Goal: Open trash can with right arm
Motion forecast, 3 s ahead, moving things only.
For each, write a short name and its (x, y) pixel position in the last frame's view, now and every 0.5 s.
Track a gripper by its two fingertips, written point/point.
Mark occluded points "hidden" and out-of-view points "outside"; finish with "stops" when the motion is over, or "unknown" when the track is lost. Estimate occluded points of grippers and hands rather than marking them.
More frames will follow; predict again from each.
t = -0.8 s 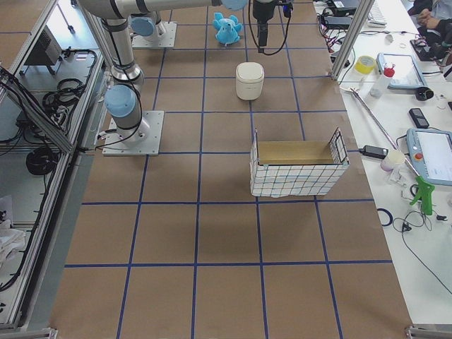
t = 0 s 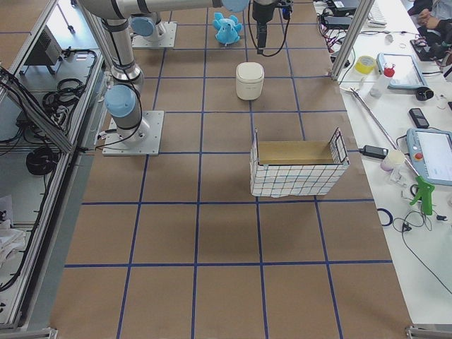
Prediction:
black robot gripper: (260, 54)/(260, 53) (255, 54)/(255, 52) (252, 63)/(252, 62) (249, 74)/(249, 73) (251, 69)/(251, 67) (256, 56)/(256, 55) (258, 49)/(258, 48)

